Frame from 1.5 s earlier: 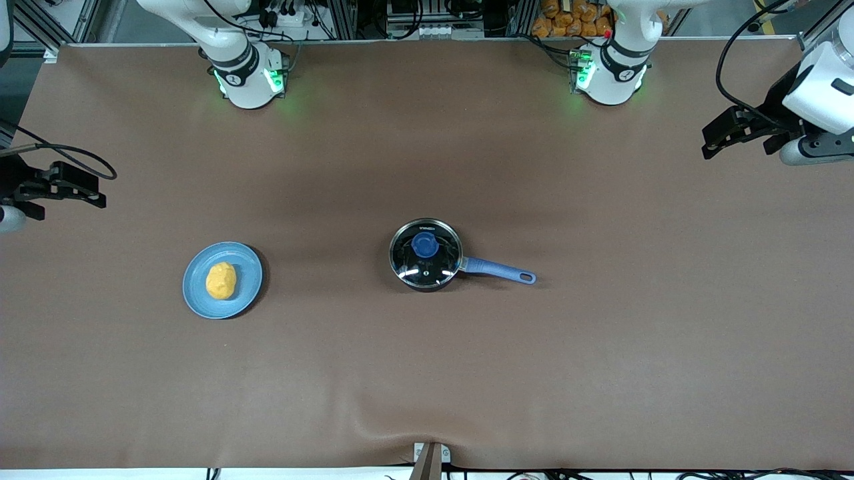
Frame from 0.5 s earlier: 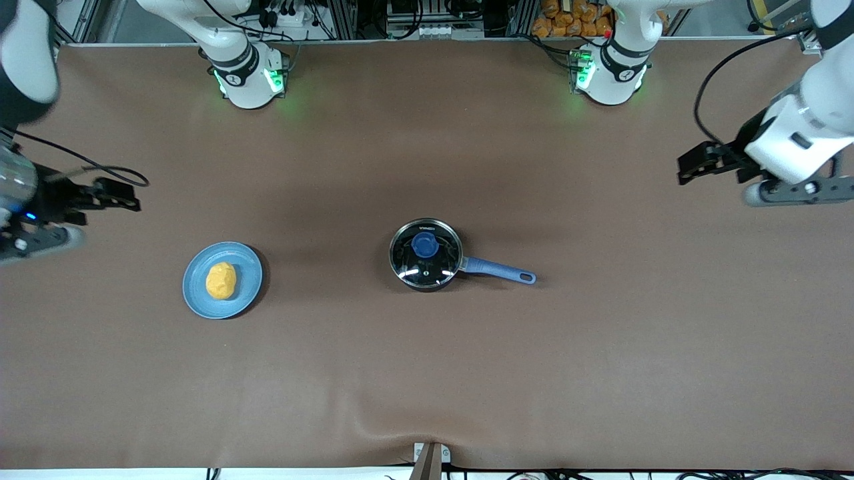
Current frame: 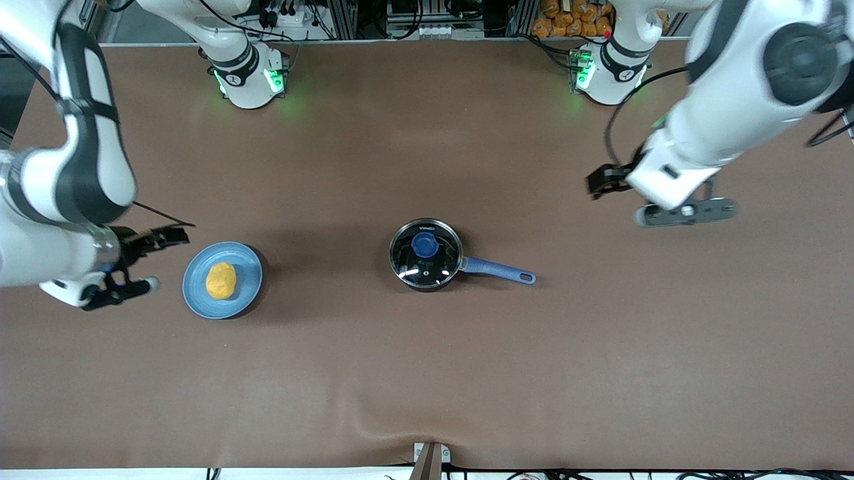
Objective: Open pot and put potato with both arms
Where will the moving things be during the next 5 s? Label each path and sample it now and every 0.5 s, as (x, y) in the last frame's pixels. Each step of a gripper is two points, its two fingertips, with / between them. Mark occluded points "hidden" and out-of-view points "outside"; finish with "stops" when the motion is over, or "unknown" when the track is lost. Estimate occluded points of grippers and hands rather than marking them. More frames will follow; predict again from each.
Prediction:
yellow potato: (222, 280) (222, 280) (222, 280) (225, 281) (235, 284) (245, 287) (260, 287) (287, 279) (323, 267) (387, 252) (425, 249)
glass lid with blue knob: (426, 253) (426, 253) (426, 253) (426, 253) (426, 253) (426, 253) (426, 253) (440, 255) (482, 261) (587, 268) (622, 266)
robot's left gripper: (596, 195)/(646, 190) (497, 216)/(540, 204) (445, 238)/(483, 222) (414, 253)/(448, 236) (409, 255)/(443, 238) (409, 255)/(442, 238) (411, 255)/(439, 241) (409, 255)/(430, 245) (473, 262)/(498, 250) (580, 268)/(607, 260) (617, 269)/(643, 262)
robot's right gripper: (145, 251)/(184, 238) (186, 266)/(220, 254) (202, 275)/(234, 264) (207, 280)/(236, 271) (214, 280)/(234, 273) (226, 287)/(247, 278) (247, 287)/(269, 277) (269, 278)/(291, 268) (311, 260)/(334, 254) (375, 249)/(399, 242) (412, 244)/(435, 238)

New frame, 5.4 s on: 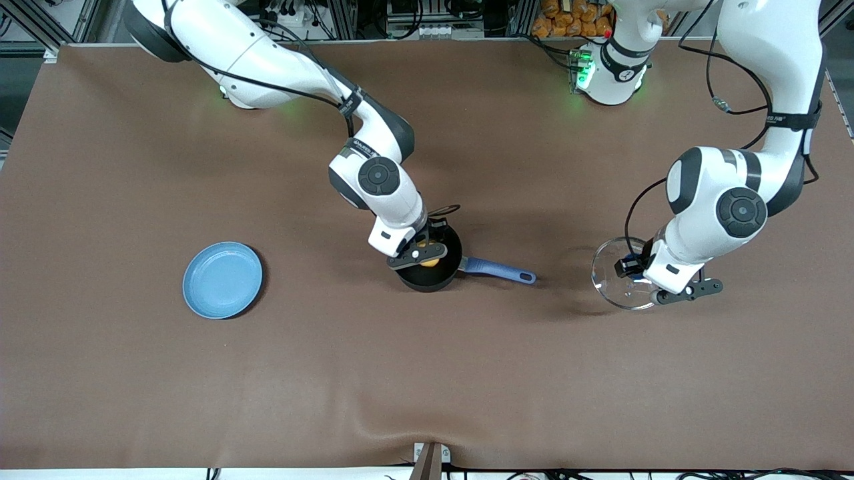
robot's left gripper: (622, 274)/(646, 269) (630, 280)/(652, 277) (626, 284)/(648, 281) (626, 288)/(659, 284) (656, 271)/(698, 266) (679, 228)/(730, 222) (698, 206)/(753, 200) (707, 189)/(763, 182) (708, 172)/(764, 166) (715, 156)/(770, 148) (719, 151)/(774, 143)
robot's right gripper: (415, 250)/(437, 244) (417, 252)/(439, 246) (420, 253)/(442, 247) (424, 255)/(446, 250) (420, 258)/(448, 251) (411, 270)/(445, 263) (380, 280)/(420, 274) (300, 271)/(346, 267) (201, 264)/(252, 256) (134, 231)/(190, 223) (81, 216)/(138, 206)

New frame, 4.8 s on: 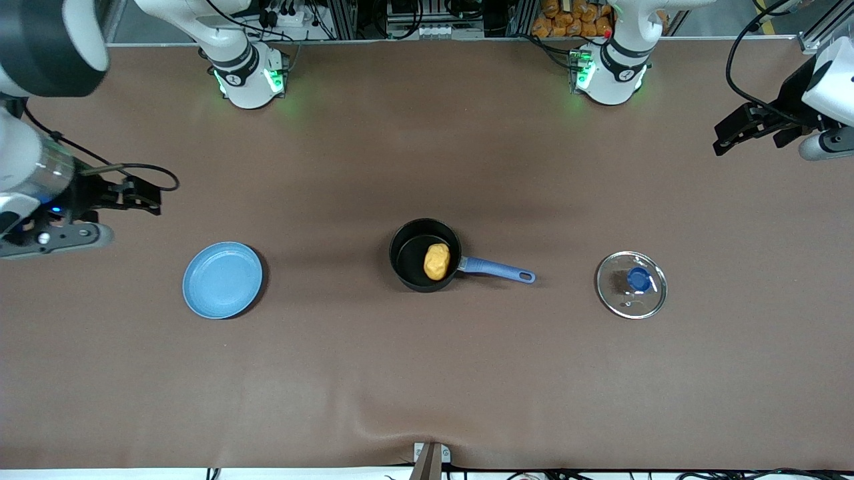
robot's right gripper: (101, 219)/(157, 210) (64, 209)/(121, 201) (30, 192)/(88, 188) (32, 191)/(90, 186) stops

